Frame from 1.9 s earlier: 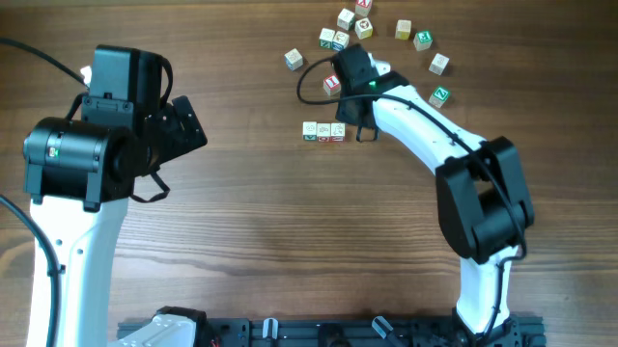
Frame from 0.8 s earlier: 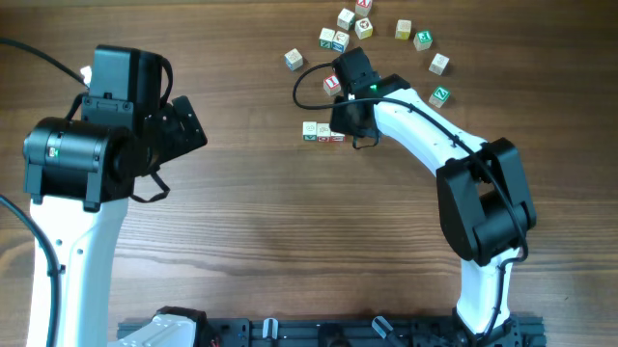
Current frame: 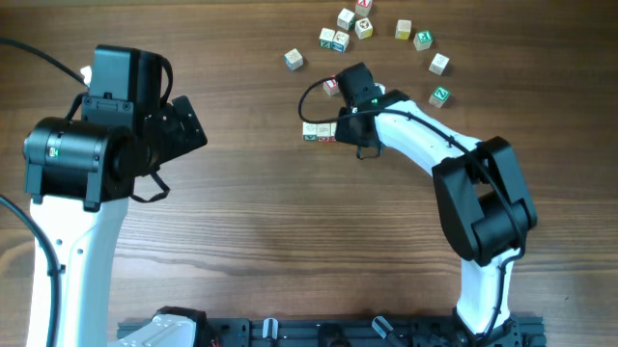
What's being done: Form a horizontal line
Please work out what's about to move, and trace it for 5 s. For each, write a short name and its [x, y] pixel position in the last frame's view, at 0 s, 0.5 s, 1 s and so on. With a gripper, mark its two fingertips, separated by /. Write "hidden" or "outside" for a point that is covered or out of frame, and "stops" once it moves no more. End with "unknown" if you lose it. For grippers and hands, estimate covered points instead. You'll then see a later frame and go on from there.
robot's right gripper: [354, 133]/[354, 133] [351, 129]/[351, 129] [347, 127]/[348, 127] [358, 96]/[358, 96] [310, 92]/[311, 92] [309, 103]/[309, 103] [305, 115]/[305, 115] [306, 117]/[306, 117] [305, 104]/[305, 104] [325, 112]/[326, 112] [325, 112]/[326, 112]

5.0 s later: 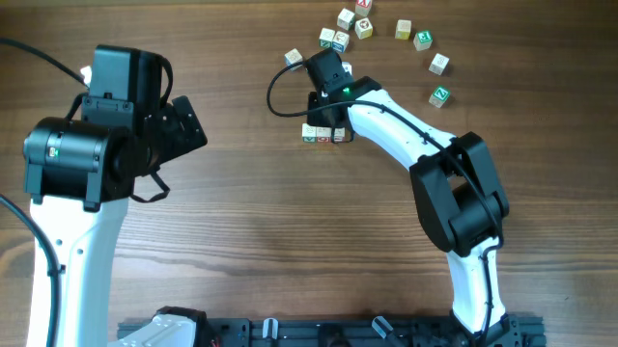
robot's right gripper: [325, 112]/[326, 112] [325, 115]/[325, 115] [322, 117]/[323, 117] [322, 116]/[322, 116] [330, 115]/[330, 115] [331, 116]/[331, 116] [330, 111]/[331, 112] [357, 131]/[357, 131] [347, 135]/[348, 135] [351, 132]/[351, 133] [401, 83]/[408, 86]

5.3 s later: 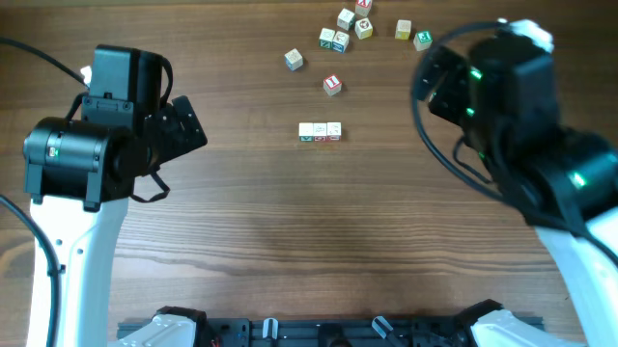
robot's right gripper: [433, 58]/[490, 87] [478, 60]/[536, 95] [542, 97]/[603, 115] [509, 161]/[559, 162] [484, 165]/[529, 166] [456, 174]/[503, 179] [463, 167]/[509, 171] [460, 174]/[508, 177] stops

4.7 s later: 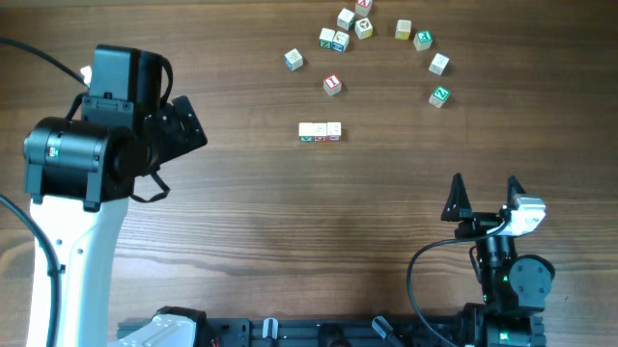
robot's left gripper: [116, 146]/[182, 123] [116, 146]/[182, 123] [116, 146]/[182, 123] [129, 128]/[189, 103] [147, 197]/[194, 179] [148, 191]/[196, 179] [135, 192]/[187, 179] stops

